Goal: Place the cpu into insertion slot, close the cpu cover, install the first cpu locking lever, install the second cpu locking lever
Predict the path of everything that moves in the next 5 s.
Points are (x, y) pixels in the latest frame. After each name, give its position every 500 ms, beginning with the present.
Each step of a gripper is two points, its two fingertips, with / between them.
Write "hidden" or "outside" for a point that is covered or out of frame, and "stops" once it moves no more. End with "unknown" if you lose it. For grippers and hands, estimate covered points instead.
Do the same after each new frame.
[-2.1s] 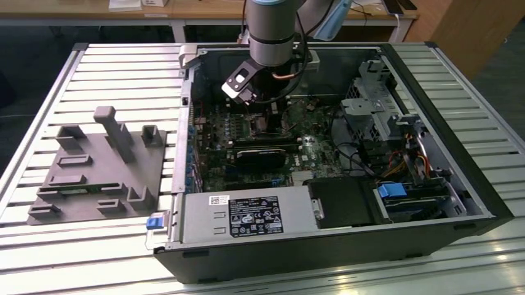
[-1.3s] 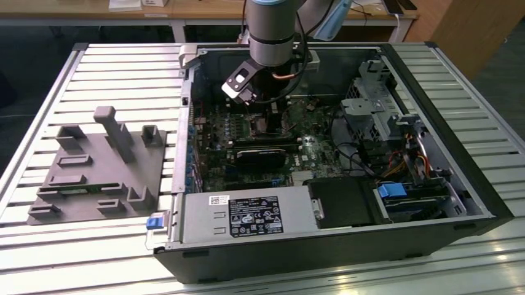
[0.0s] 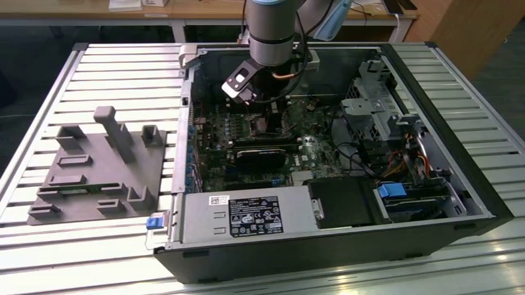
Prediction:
gripper: (270, 137)/(267, 121) (270, 137)/(267, 121) (270, 137)/(267, 121) (271, 135)/(268, 119) (271, 133)/(268, 119) (270, 131)/(269, 123) (270, 128)/(269, 126) stops

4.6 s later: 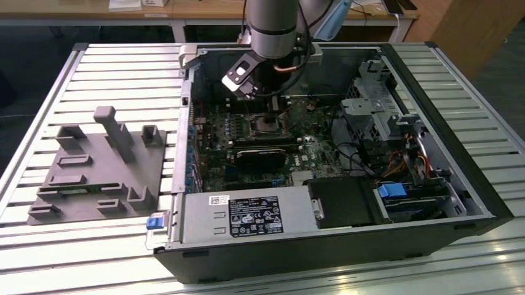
gripper: (269, 126)/(269, 126) (270, 126)/(269, 126) (270, 125)/(270, 125) (270, 123)/(270, 123) (270, 119)/(270, 119) (271, 115)/(271, 115) (271, 111)/(271, 111) (272, 108)/(271, 108) (272, 109)/(272, 109) (272, 112)/(272, 112) (276, 112)/(276, 111)

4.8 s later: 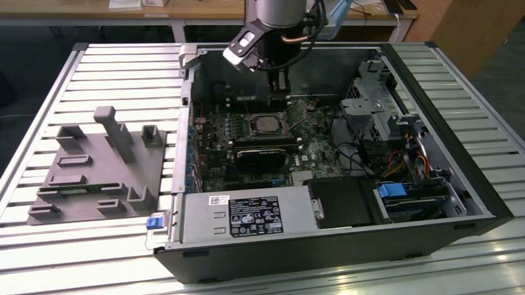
gripper: (274, 112)/(274, 111) (280, 111)/(280, 111) (284, 111)/(284, 111) (288, 111)/(288, 111) (292, 111)/(292, 111) (294, 111)/(294, 111) (298, 110)/(298, 110) (301, 110)/(301, 110) stops

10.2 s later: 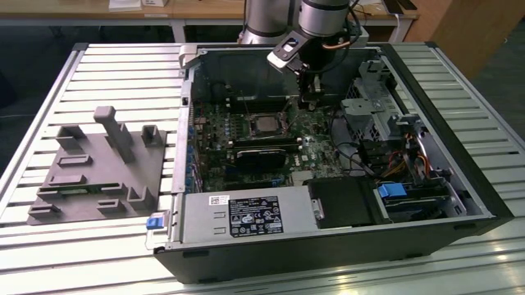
metal CPU socket cover: (291, 111) (289, 111) (287, 111) (285, 111) (280, 112) (274, 115) (267, 123) stops
gripper: (302, 113)/(302, 112) (299, 113)/(299, 113) (296, 113)/(296, 113) (293, 113)/(293, 113) (290, 114)/(290, 114) (288, 114)/(288, 114) (287, 115)/(287, 115) (285, 117)/(285, 116) (281, 117)/(281, 117) (276, 119)/(276, 118) (274, 121)/(274, 121)

